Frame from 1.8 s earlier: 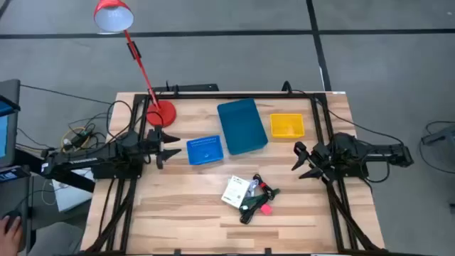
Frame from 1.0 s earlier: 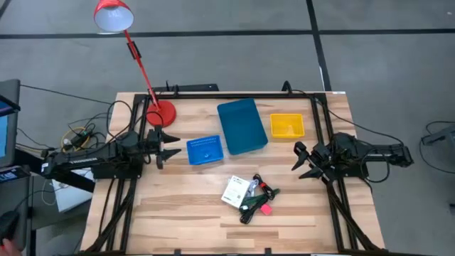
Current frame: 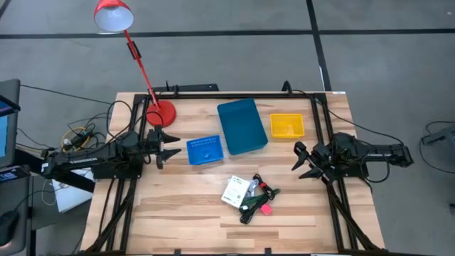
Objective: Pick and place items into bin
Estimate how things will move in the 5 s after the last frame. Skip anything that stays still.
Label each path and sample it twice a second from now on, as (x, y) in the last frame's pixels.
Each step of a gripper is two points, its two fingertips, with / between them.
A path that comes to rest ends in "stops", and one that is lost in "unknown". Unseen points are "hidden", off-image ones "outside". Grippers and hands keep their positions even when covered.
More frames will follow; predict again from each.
robot's right gripper: (298, 178)/(292, 171) (298, 178)/(292, 170) (298, 178)/(292, 170) (298, 178)/(292, 170) (298, 178)/(292, 170) (294, 169)/(289, 160) (301, 138)/(299, 130) (298, 135)/(297, 127) (282, 158)/(280, 150) (275, 169)/(274, 162) (266, 177)/(264, 169)

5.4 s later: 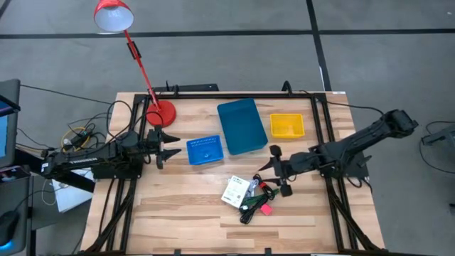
robot's left gripper: (181, 141)/(182, 150) (181, 141)/(182, 150) (181, 141)/(182, 150) (180, 139)/(182, 148) (179, 134)/(181, 144) (177, 138)/(175, 149) (191, 150)/(191, 162) (205, 158)/(205, 169) (211, 175)/(209, 186) (215, 190)/(214, 200) (219, 193)/(218, 202)
robot's right gripper: (260, 181)/(258, 171) (255, 183)/(252, 174) (258, 169)/(258, 160) (268, 160)/(270, 150) (271, 156)/(274, 147) (272, 154)/(276, 145) (273, 152)/(277, 143) (273, 152)/(278, 143) (274, 152)/(278, 143) (280, 157)/(283, 148) (283, 161)/(285, 152)

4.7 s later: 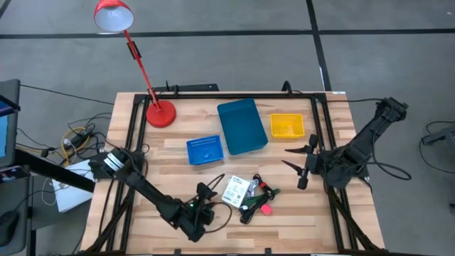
robot's left gripper: (217, 193)/(215, 202) (219, 193)/(218, 202) (222, 195)/(219, 203) (223, 191)/(221, 199) (224, 190)/(221, 198) (226, 189)/(223, 197) (226, 189)/(223, 197) (226, 189)/(222, 197) (225, 192)/(223, 196) stops

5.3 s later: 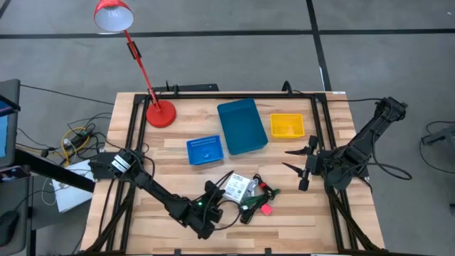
white labelled box: (236, 188) (234, 182) (229, 175) (219, 169) (209, 163) (210, 164) (216, 165) (212, 156) (206, 151) (202, 154) (200, 156)
robot's left gripper: (223, 191)/(223, 193) (222, 185)/(222, 186) (219, 183)/(219, 184) (210, 177)/(211, 178) (199, 170)/(200, 171) (201, 173)/(201, 174) (205, 172)/(205, 174) (201, 157)/(201, 158) (196, 151)/(196, 153) stops

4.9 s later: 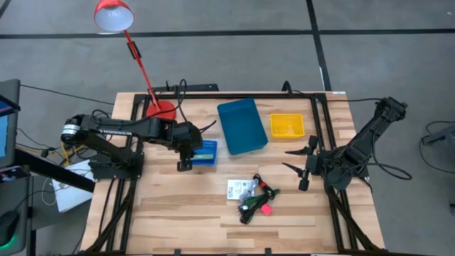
robot's left gripper: (196, 150)/(196, 153) (197, 147)/(197, 151) (208, 156)/(208, 160) (212, 176)/(212, 180) (222, 203)/(221, 207) (212, 179)/(212, 184) (192, 152)/(193, 157) stops
robot's right gripper: (282, 162)/(285, 153) (283, 162)/(285, 153) (283, 165)/(284, 155) (283, 168)/(284, 158) (283, 178)/(282, 168) (280, 190)/(277, 181) (278, 202)/(274, 194) (274, 208)/(268, 200) (268, 204)/(262, 197) stops

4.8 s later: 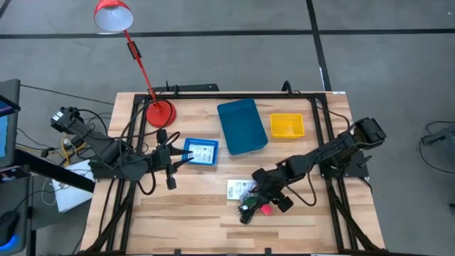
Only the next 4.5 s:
bundled black cable: (253, 210) (252, 210) (248, 193) (244, 177) (238, 144) (237, 112) (239, 108) (244, 124) (245, 129) (245, 129)
robot's left gripper: (193, 152)/(194, 157) (193, 152)/(194, 157) (193, 152)/(194, 157) (193, 153)/(194, 157) (193, 153)/(194, 158) (193, 153)/(194, 157) (193, 150)/(194, 155) (198, 144)/(198, 148) stops
robot's right gripper: (266, 204)/(261, 197) (264, 202)/(262, 199) (265, 200)/(263, 198) (264, 188)/(261, 186) (252, 139)/(251, 136) (250, 100)/(251, 97) (246, 111)/(247, 109) (249, 125)/(251, 118) (254, 154)/(254, 145) (249, 178)/(246, 170)

